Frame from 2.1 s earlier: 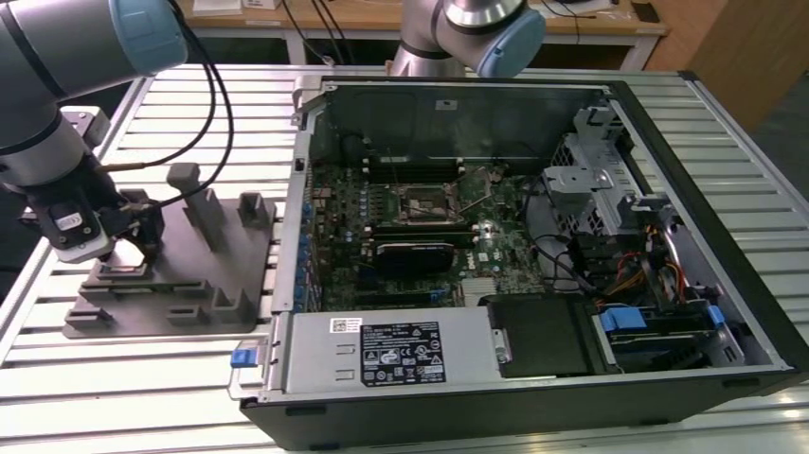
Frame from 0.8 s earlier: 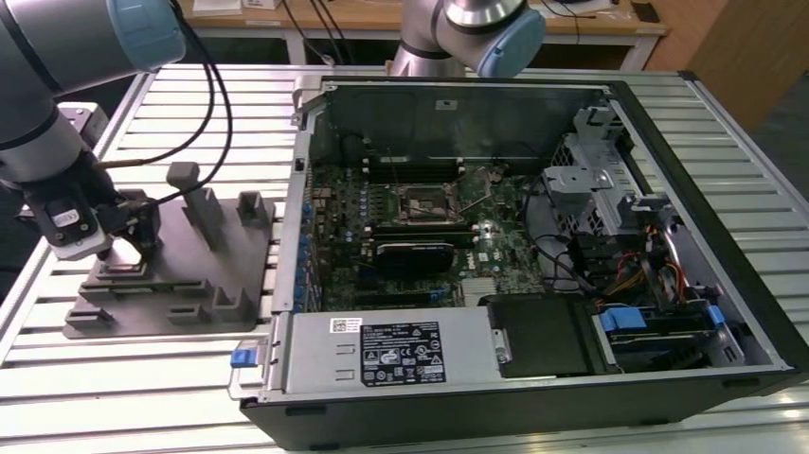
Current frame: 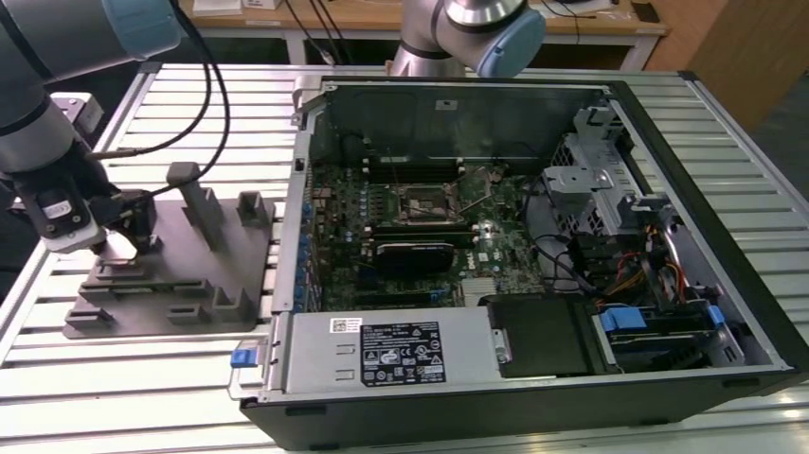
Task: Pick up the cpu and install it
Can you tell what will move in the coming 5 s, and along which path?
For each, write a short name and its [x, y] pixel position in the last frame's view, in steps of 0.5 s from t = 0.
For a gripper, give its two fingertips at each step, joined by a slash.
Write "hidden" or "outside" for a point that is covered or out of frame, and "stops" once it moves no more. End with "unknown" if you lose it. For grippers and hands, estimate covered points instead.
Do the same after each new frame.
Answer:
silver square CPU: [119, 248] [116, 245] [112, 241] [109, 237] [105, 234] [101, 230] [98, 226] [95, 224] [94, 221] [92, 218] [89, 215]
gripper: [147, 251]/[110, 252] [144, 247]/[107, 248] [141, 243]/[103, 244] [138, 240]/[100, 241] [137, 238]/[98, 238] [134, 235]/[96, 235] [132, 231]/[92, 231] [129, 228]/[90, 228] [127, 225]/[87, 226] [125, 222]/[85, 223] [123, 219]/[82, 219]

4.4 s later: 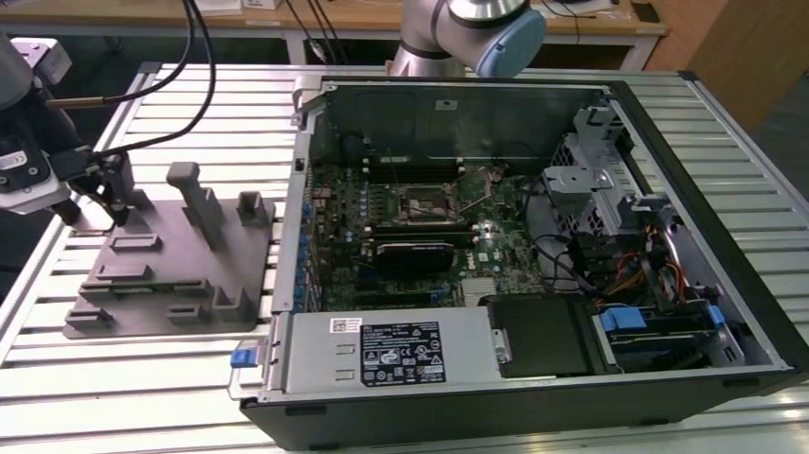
silver square CPU: [92, 218] [89, 215] [87, 213] [84, 210] [81, 207] [75, 201] [71, 195] [67, 191] [64, 186] [59, 182] [56, 177]
gripper: [126, 223]/[85, 223] [123, 220]/[83, 220] [121, 217]/[80, 217] [119, 214]/[77, 214] [117, 211]/[75, 211] [111, 204]/[69, 204] [108, 199]/[65, 199] [105, 195]/[61, 195] [102, 191]/[58, 191] [99, 188]/[54, 188] [96, 183]/[51, 183]

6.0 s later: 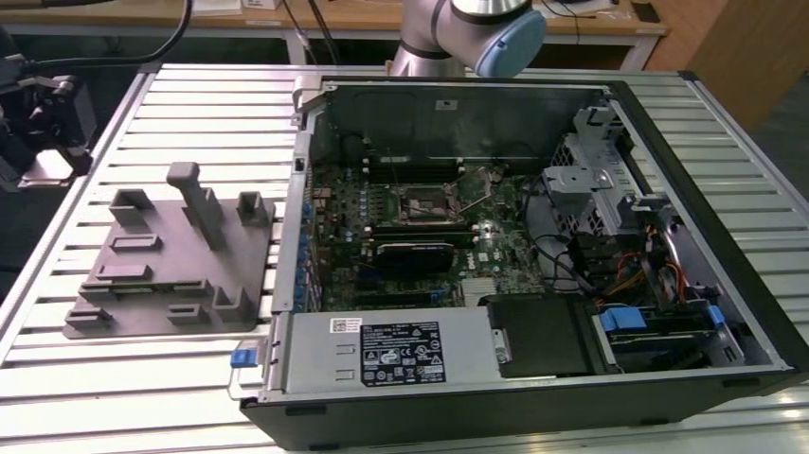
silver square CPU: [47, 168] [42, 162] [38, 157] [33, 151] [28, 145] [24, 139] [20, 135] [16, 130] [11, 124] [7, 118] [5, 115]
gripper: [89, 174]/[43, 174] [86, 169]/[38, 169] [82, 164]/[34, 164] [78, 159]/[29, 159] [74, 153]/[24, 153] [70, 148]/[20, 148] [66, 144]/[16, 143] [63, 138]/[11, 138] [58, 133]/[6, 132] [54, 126]/[1, 126] [52, 124]/outside

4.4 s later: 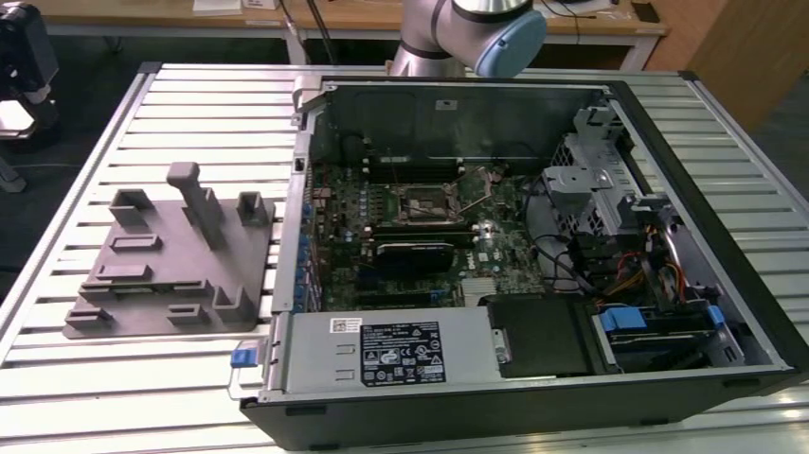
silver square CPU: [8, 119] [5, 115] [6, 114] [13, 114] [20, 115] [28, 115] [35, 115] [44, 115] [53, 115] [62, 115] [73, 115]
gripper: [55, 128]/[2, 127] [52, 124]/outside [53, 124]/outside [59, 124]/[6, 123] [67, 124]/[14, 123] [75, 124]/[22, 123] [83, 124]/[30, 123] [92, 124]/[39, 123] [100, 123]/[48, 123] [109, 123]/[57, 123] [118, 123]/[66, 123]

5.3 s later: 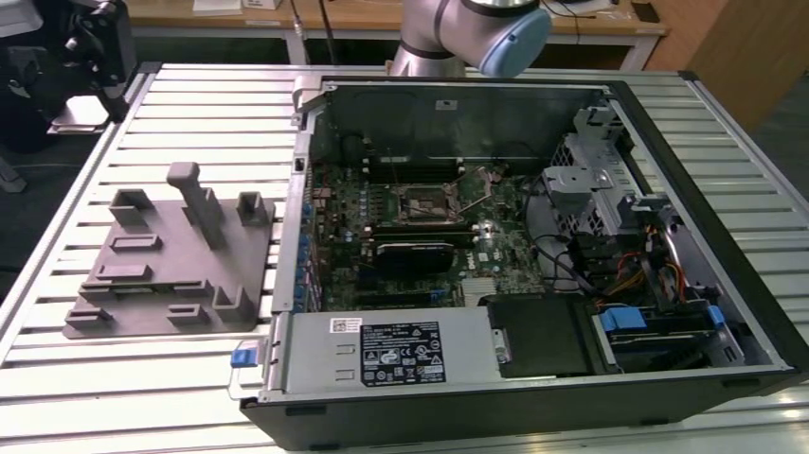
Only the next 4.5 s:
silver square CPU: [80, 115] [89, 115] [100, 114] [113, 114] [123, 113] [133, 113] [144, 113] [157, 112] [169, 112] [176, 112]
gripper: [124, 123]/[72, 123] [133, 123]/[81, 123] [143, 123]/[91, 123] [153, 123]/[102, 123] [164, 123]/[113, 123] [174, 123]/[123, 123] [185, 123]/[134, 123] [196, 123]/[146, 123] [207, 123]/[157, 123] [218, 123]/[169, 123]

